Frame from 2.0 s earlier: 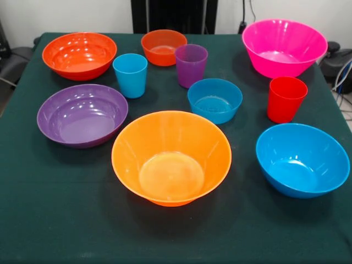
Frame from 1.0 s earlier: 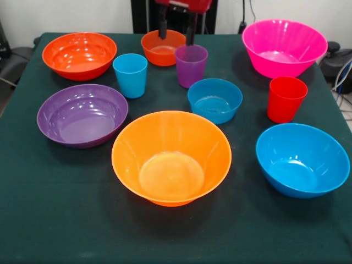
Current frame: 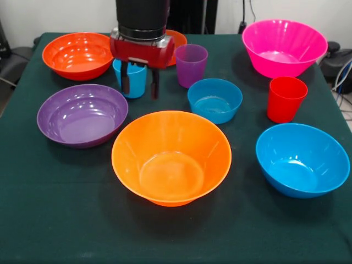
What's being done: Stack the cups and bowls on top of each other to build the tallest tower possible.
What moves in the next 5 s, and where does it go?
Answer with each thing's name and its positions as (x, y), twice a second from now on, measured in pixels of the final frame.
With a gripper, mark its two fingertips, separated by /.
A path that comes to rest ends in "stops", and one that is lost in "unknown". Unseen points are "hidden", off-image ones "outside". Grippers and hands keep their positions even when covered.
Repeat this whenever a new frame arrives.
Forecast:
gripper: (152, 97)/(132, 93) (137, 105)/(115, 101) (128, 121)/(106, 117) (133, 139)/(109, 135) (137, 152)/(114, 148) (132, 157)/(110, 154) (123, 159)/(101, 155) (131, 162)/(108, 159) (138, 164)/(115, 162) (140, 164)/(116, 162) (136, 164)/(113, 162)

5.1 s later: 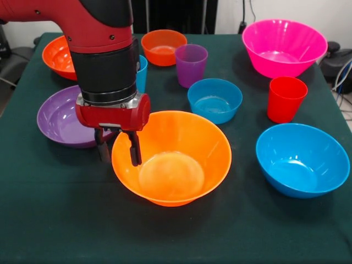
gripper: (134, 164)/(111, 161) (130, 164)/(107, 161) (131, 164)/(109, 162) (134, 165)/(112, 163) (134, 165)/(112, 163) (134, 160)/(112, 158) (122, 161)/(111, 160) (115, 161)/(115, 161) (115, 161)/(115, 161) (113, 159)/(113, 159) (110, 151)/(110, 151)

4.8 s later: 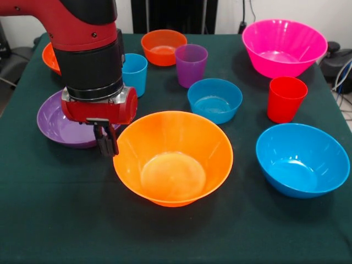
large orange bowl: (173, 158) (173, 158) (173, 158) (173, 158) (173, 158) (173, 158) (173, 158) (173, 159) (174, 159) (177, 159) (181, 154)
gripper: (111, 154)/(111, 154) (119, 150)/(97, 148) (121, 150)/(97, 149) (121, 152)/(97, 150) (121, 154)/(98, 152) (121, 154)/(98, 153) (128, 157)/(106, 156) (129, 158)/(114, 158) (124, 158)/(123, 158) (125, 158)/(124, 158) (131, 139)/(131, 139)

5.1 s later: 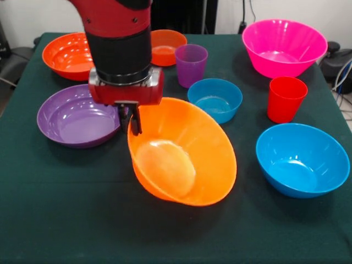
large orange bowl: (181, 153) (185, 143) (168, 138) (140, 146) (113, 148) (113, 149) (121, 150) (127, 153) (134, 159) stops
gripper: (134, 133)/(134, 133) (146, 117)/(146, 117) (125, 120)/(125, 120) (92, 123)/(92, 123) (72, 125)/(72, 125) (76, 126)/(76, 126) (87, 127)/(87, 127) (91, 130)/(91, 130) (101, 139)/(101, 139) (104, 137)/(104, 137) (103, 136)/(103, 136)

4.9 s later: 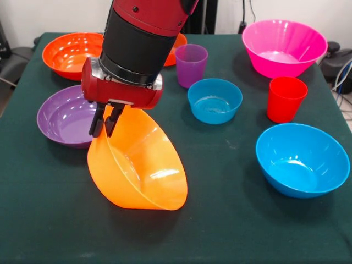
large orange bowl: (136, 159) (131, 159) (131, 159) (131, 159) (132, 159) (130, 161) (131, 161) (135, 160) (144, 158) (152, 153) (154, 146)
gripper: (104, 136)/(104, 136) (116, 138)/(89, 135) (116, 138)/(89, 135) (116, 138)/(89, 135) (117, 138)/(90, 135) (101, 136)/(101, 136) (105, 136)/(105, 136) (112, 128)/(112, 128) (124, 119)/(124, 119) (130, 112)/(130, 112) (126, 102)/(126, 102)

